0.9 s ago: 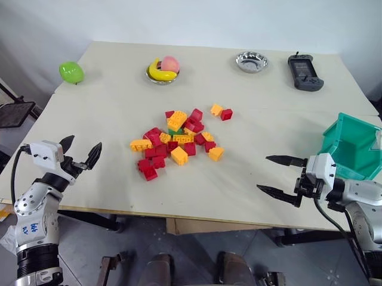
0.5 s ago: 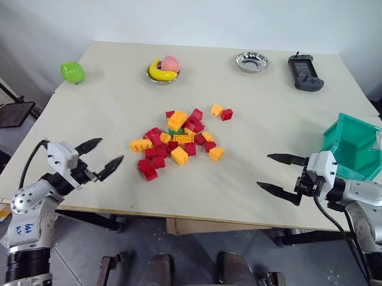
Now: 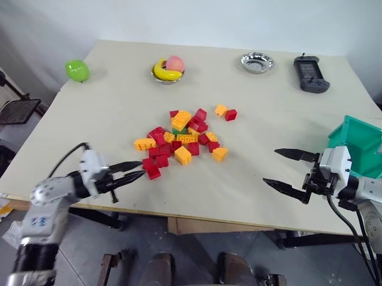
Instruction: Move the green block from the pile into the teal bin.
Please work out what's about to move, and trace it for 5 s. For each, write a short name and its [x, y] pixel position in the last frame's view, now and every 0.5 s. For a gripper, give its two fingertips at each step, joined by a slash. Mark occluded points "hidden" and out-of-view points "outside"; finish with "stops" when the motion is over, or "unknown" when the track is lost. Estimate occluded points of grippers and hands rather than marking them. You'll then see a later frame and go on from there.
green block: [180, 129] [180, 129] [181, 128] [176, 127] [176, 127] [178, 127] [185, 125] [194, 123] [233, 132] [262, 167] [259, 166]
long yellow block: [181, 120] [181, 119] [170, 110] [162, 108] [162, 108] [164, 108] [166, 108] [169, 108] [175, 107] [164, 109] [161, 109]
left gripper: [143, 163]/[146, 171] [186, 125]/[187, 128] [172, 115]/[173, 116] [148, 128]/[149, 129] [137, 120]/[146, 129] [158, 111]/[172, 125] [173, 111]/[185, 125] [188, 114]/[194, 126] [229, 126]/[232, 139] [246, 148]/[249, 169] [194, 130]/[196, 158]
right gripper: [274, 151]/[263, 179] [275, 149]/[261, 177] [269, 155]/[253, 182] [264, 150]/[248, 176] [257, 150]/[243, 176] [256, 152]/[243, 178] [263, 154]/[248, 179] [271, 156]/[254, 181] [299, 160]/[277, 183] [309, 177]/[284, 198] [288, 163]/[271, 187]

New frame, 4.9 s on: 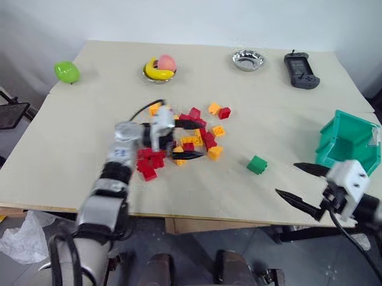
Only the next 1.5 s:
green block: [257, 165] [266, 168] [316, 149] [365, 131]
long yellow block: [159, 109] [168, 107] [166, 108] [163, 108]
left gripper: [204, 125]/[205, 154] [154, 148]/[161, 175] [187, 140]/[196, 167] [219, 133]/[230, 159]
right gripper: [293, 164]/[275, 189] [266, 159]/[254, 179] [317, 143]/[305, 156] [368, 126]/[356, 133]

